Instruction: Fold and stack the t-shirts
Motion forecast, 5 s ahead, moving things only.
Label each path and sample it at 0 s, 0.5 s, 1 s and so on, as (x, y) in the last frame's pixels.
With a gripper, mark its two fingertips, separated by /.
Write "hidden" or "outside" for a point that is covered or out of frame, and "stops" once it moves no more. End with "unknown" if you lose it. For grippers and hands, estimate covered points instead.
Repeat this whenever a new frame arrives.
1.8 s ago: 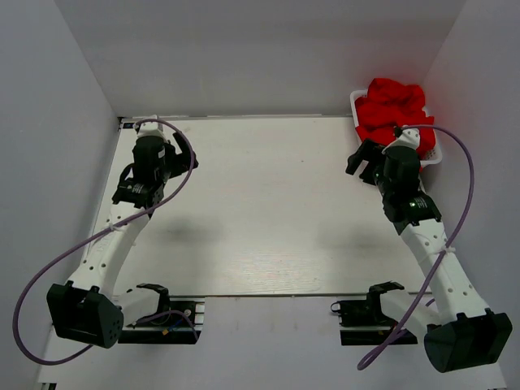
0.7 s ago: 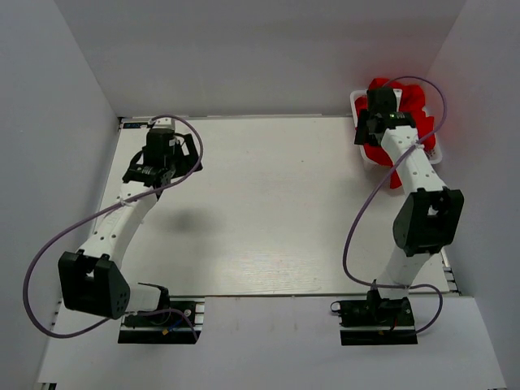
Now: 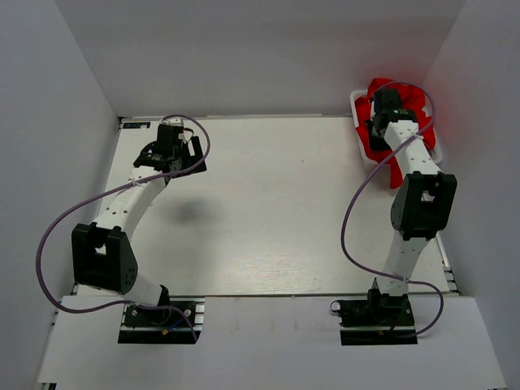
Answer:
red t-shirt: (395, 124) (396, 120) (394, 89) (339, 84) (270, 185) (265, 198) stops
robot's left gripper: (176, 171)/(201, 166) (177, 170)/(203, 165) (180, 165)/(206, 160) (178, 160)/(204, 155) (171, 167)/(197, 159) (180, 185)/(205, 178) (182, 185)/(207, 178) (202, 223)/(226, 219) (211, 237)/(236, 236) (218, 237)/(236, 236) (231, 233)/(231, 233)
robot's right gripper: (380, 151)/(380, 151) (386, 140)/(386, 140) (416, 53)/(416, 53) outside (280, 151)/(280, 151) (277, 156)/(296, 150) (294, 147)/(317, 141) (285, 191)/(305, 183) (282, 211)/(303, 205) (287, 204)/(309, 200) (283, 214)/(304, 206)

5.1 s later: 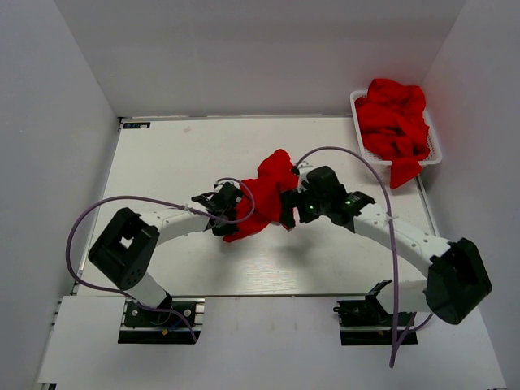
red t-shirt: (265, 198) (265, 198) (265, 198) (265, 198) (274, 190) (287, 167) (298, 139) (283, 103) (267, 149) (274, 181) (276, 183)
robot's left gripper: (231, 233)/(231, 233) (230, 232)/(230, 232) (230, 233)/(230, 233) (230, 233)/(230, 233) (222, 225)/(222, 225) (199, 150)/(199, 150) (163, 102)/(163, 102) (91, 37)/(91, 37) (101, 50)/(101, 50) (185, 163)/(185, 163) (185, 150)/(185, 150)
robot's right gripper: (280, 219)/(300, 210) (268, 223)/(289, 214) (264, 219)/(285, 210) (274, 214)/(275, 213) (277, 197)/(277, 197) (328, 143)/(328, 143) (378, 114)/(378, 114) (407, 65)/(407, 65) (364, 93)/(364, 93) (316, 147)/(316, 147) (308, 127)/(312, 127)

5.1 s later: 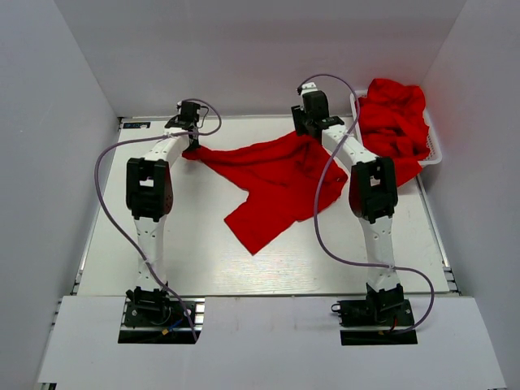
red t-shirt: (276, 182) (275, 180) (275, 180) (275, 180) (275, 180) (275, 180) (274, 177) (267, 160) (268, 144) (275, 129) (256, 127)
robot's left gripper: (186, 150)/(186, 150) (183, 143)/(183, 143) (185, 149)/(185, 149) (186, 160)/(186, 160) (186, 161)/(186, 161) (186, 161)/(186, 161) (186, 161)/(186, 161) (191, 139)/(191, 139) (174, 78)/(174, 78) (130, 46)/(130, 46) (142, 38)/(142, 38)
robot's right gripper: (301, 128)/(315, 125) (287, 148)/(309, 141) (252, 224)/(268, 208) (240, 249)/(255, 229) (245, 253)/(261, 235) (246, 253)/(257, 239) (249, 244)/(249, 244) (277, 196)/(277, 196) (377, 130)/(377, 130) (471, 50)/(471, 50) (411, 39)/(411, 39)

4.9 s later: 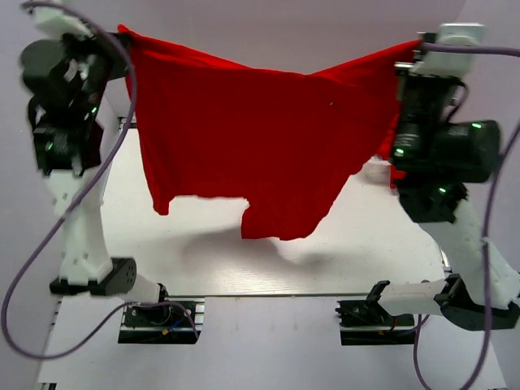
red t-shirt: (256, 130) (258, 117) (266, 68) (264, 132) (266, 170) (266, 183) stops
robot's left gripper: (126, 33)/(126, 33) (178, 61)/(178, 61) (159, 29)/(159, 29) (185, 176)/(185, 176) (190, 232)/(190, 232) (172, 240)/(188, 230) (160, 247)/(183, 233) (164, 254)/(181, 242) (171, 251)/(180, 245) (178, 246)/(178, 246) (177, 225)/(177, 225)
robot's right gripper: (434, 41)/(434, 41) (360, 35)/(360, 35) (383, 10)/(383, 10) (340, 172)/(340, 172) (333, 237)/(333, 237) (340, 240)/(340, 240) (340, 240)/(340, 240) (341, 241)/(341, 241) (342, 242)/(342, 242) (343, 241)/(343, 241) (348, 221)/(348, 221)

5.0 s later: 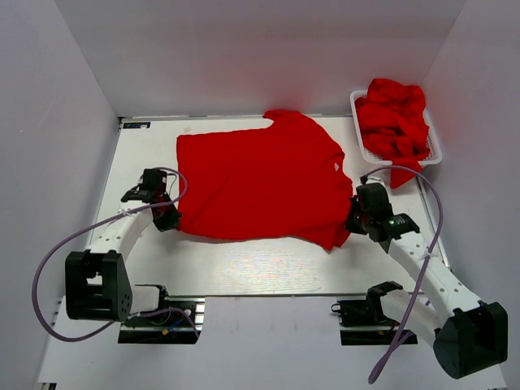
red t-shirt: (266, 181) (265, 174) (264, 170) (263, 167) (263, 165) (263, 164) (263, 164) (263, 164) (263, 165) (266, 187) (269, 209)
robot's left gripper: (177, 226)/(177, 226) (177, 205)/(177, 205) (176, 191)/(176, 191) (176, 181)/(176, 181) (178, 173)/(178, 173) (165, 169)/(187, 160) (171, 168)/(193, 160) (188, 193)/(209, 185) (187, 195)/(208, 188) (181, 221)/(202, 210) (171, 238)/(194, 224)
robot's right gripper: (347, 223)/(347, 223) (348, 198)/(348, 198) (343, 176)/(343, 176) (340, 158)/(340, 158) (333, 150)/(333, 150) (317, 141)/(339, 139) (310, 159)/(333, 159) (303, 177)/(325, 179) (307, 188)/(328, 190) (318, 213)/(340, 218) (322, 232)/(344, 238)

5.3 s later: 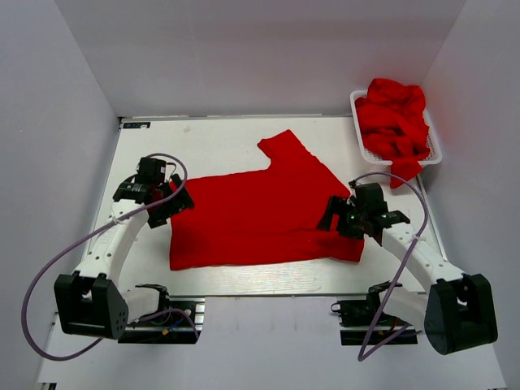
robot's left gripper: (167, 221)/(191, 207) (169, 223)/(193, 211) (170, 224)/(193, 212) (170, 225)/(194, 213) (170, 225)/(194, 213) (169, 227)/(193, 215) (168, 228)/(192, 216) (168, 223)/(192, 212) (167, 219)/(191, 208) (167, 203)/(191, 192) (162, 188)/(185, 178)
robot's right gripper: (317, 227)/(338, 233) (318, 227)/(337, 233) (319, 226)/(336, 231) (317, 223)/(335, 228) (319, 224)/(333, 228) (328, 226)/(328, 226) (329, 223)/(329, 223) (321, 198)/(321, 198) (306, 179)/(307, 179) (290, 156)/(310, 156) (284, 127)/(304, 127)

